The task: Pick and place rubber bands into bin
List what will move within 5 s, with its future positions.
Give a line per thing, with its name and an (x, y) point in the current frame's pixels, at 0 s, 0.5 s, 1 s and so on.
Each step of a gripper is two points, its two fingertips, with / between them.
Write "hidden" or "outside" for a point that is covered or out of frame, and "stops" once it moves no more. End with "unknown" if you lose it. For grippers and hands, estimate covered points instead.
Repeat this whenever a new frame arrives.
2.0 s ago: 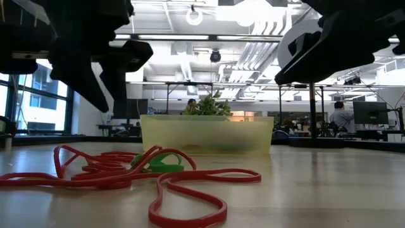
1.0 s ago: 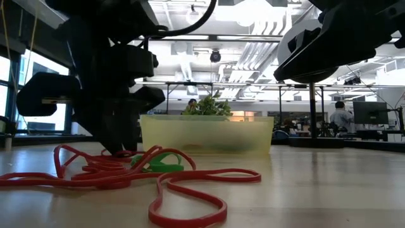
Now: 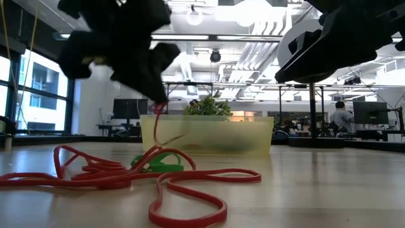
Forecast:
red rubber band: (166, 125) (177, 79) (185, 79) (191, 111) (193, 147) (193, 147) hidden hidden hidden hidden hidden
robot's left gripper: (162, 95)/(162, 95) (183, 31)/(183, 31) (189, 56)/(189, 56) (191, 85)/(189, 86) (162, 73)/(149, 73) (93, 64)/(74, 65) (71, 44)/(49, 45) (72, 41)/(51, 42) stops
robot's right gripper: (284, 77)/(275, 80) (284, 78)/(275, 81) (283, 77)/(274, 80) (283, 76)/(274, 80) (268, 85)/(256, 93) (226, 123)/(213, 128) (198, 155)/(190, 158) (193, 150)/(186, 154) (189, 156)/(183, 158) (188, 166)/(184, 166) (180, 159)/(180, 158)

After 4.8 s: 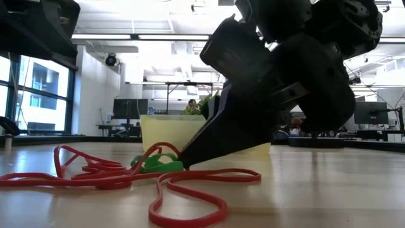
long red rubber band: (95, 172) (101, 159) (194, 79) (205, 56) (206, 89) (205, 120) (204, 135) (202, 145) stops
red rubber band: (85, 161) (85, 161) (84, 163) (84, 163) (84, 163) (84, 163) (84, 163) (84, 163) (84, 163) (90, 160) (120, 139)
twisted green rubber band: (158, 164) (154, 152) (161, 165) stops
robot's left gripper: (72, 41)/(51, 42) (72, 42)/(50, 43) (73, 44)/(52, 46) (75, 43)/(55, 45) (76, 43)/(56, 45) (77, 43)/(58, 45) (71, 44)/(48, 45) (78, 90)/(50, 96) (90, 130)/(60, 135) (78, 148)/(66, 150) (121, 111)/(120, 112)
robot's right gripper: (182, 162)/(182, 162) (175, 111)/(175, 111) (182, 23)/(182, 23) (202, 3)/(202, 3) (204, 59)/(204, 59) (203, 95)/(203, 95) (200, 91)/(200, 93) (199, 60)/(192, 66) (217, 43)/(206, 51) (224, 42)/(213, 49) (243, 60)/(232, 65)

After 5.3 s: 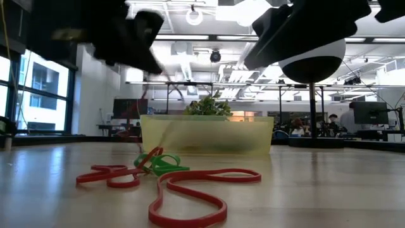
red rubber band: (152, 111) (181, 105) (192, 108) (191, 114) (190, 121) (195, 144) stops
red rubber band: (200, 197) (200, 197) (200, 197) (200, 197) (200, 197) (200, 197) (201, 197) (201, 196) (201, 197) (201, 197) (207, 170)
robot's left gripper: (156, 65)/(156, 65) (186, 60)/(186, 60) (195, 58)/(195, 58) (186, 77)/(186, 77) (185, 78)/(183, 79) (177, 80)/(165, 82) (128, 73)/(102, 80) (70, 40)/(33, 46) (65, 41)/(31, 47) (66, 42)/(33, 49) (67, 41)/(36, 49)
robot's right gripper: (257, 64)/(245, 68) (262, 62)/(250, 66) (259, 64)/(248, 67) (258, 65)/(247, 68) (259, 66)/(249, 70) (258, 112)/(245, 113) (243, 156)/(228, 154) (231, 170)/(216, 168) (225, 179)/(213, 177) (218, 180)/(218, 180) (216, 124)/(216, 124)

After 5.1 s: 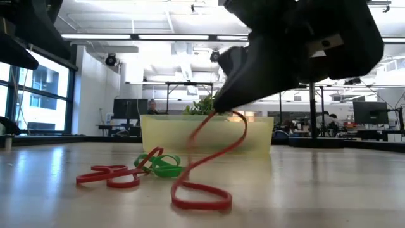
red rubber band: (208, 163) (207, 111) (206, 79) (212, 89) (218, 109) (219, 122) (218, 129) (217, 137) stops
robot's left gripper: (67, 41)/(36, 49) (67, 41)/(36, 49) (68, 41)/(37, 48) (68, 41)/(38, 48) (68, 42)/(38, 50) (68, 42)/(38, 49) (68, 44)/(37, 53) (6, 81)/outside outside outside outside
robot's right gripper: (215, 111)/(215, 111) (212, 56)/(212, 56) (210, 25)/(210, 25) (209, 53)/(209, 53) (215, 74)/(215, 74) (219, 95)/(220, 95) (215, 78)/(211, 82) (214, 61)/(206, 66) (225, 73)/(218, 76) (228, 84)/(222, 85) (229, 85)/(223, 87)

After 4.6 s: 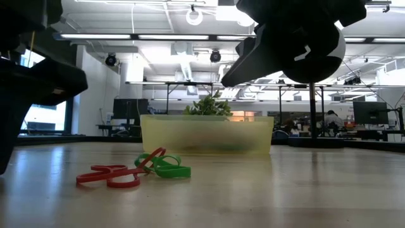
robot's left gripper: outside outside outside outside outside (19, 150)/(19, 150) (38, 121)/(38, 121) (59, 120)/(37, 124) (85, 141)/(61, 148) (76, 153)/(58, 156) (72, 159)/(70, 159)
robot's right gripper: (227, 83)/(221, 85) (229, 85)/(223, 87) (229, 85)/(223, 86) (230, 86)/(224, 87) (230, 86)/(224, 87) (231, 87)/(225, 88) (231, 89)/(225, 90) (230, 89)/(225, 89) (233, 92)/(228, 92) (234, 97)/(228, 97) (234, 123)/(229, 120)

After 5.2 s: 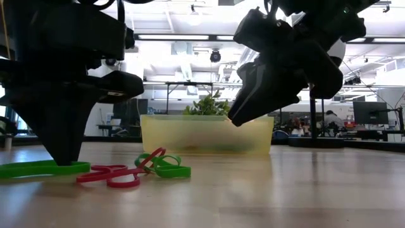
wide green rubber band: (43, 169) (70, 156) (105, 139) (148, 114) (186, 106) (201, 119) (204, 127) (204, 140) (204, 142) hidden hidden
robot's left gripper: (75, 159)/(74, 159) (101, 133)/(101, 133) (115, 109)/(115, 109) (157, 71)/(157, 71) (188, 77)/(188, 77) (204, 87)/(204, 87) (202, 100)/(202, 100) (207, 95)/(201, 102) (185, 73)/(169, 71) (107, 52)/(78, 49) (78, 36)/(44, 33)
robot's right gripper: (234, 123)/(228, 120) (234, 123)/(229, 120) (235, 124)/(229, 121) (236, 125)/(230, 122) (244, 129)/(238, 127) (240, 125)/(236, 124) (235, 121)/(232, 120) (238, 124)/(234, 123) (232, 108)/(226, 110) (221, 128)/(208, 131) (177, 160)/(170, 158)

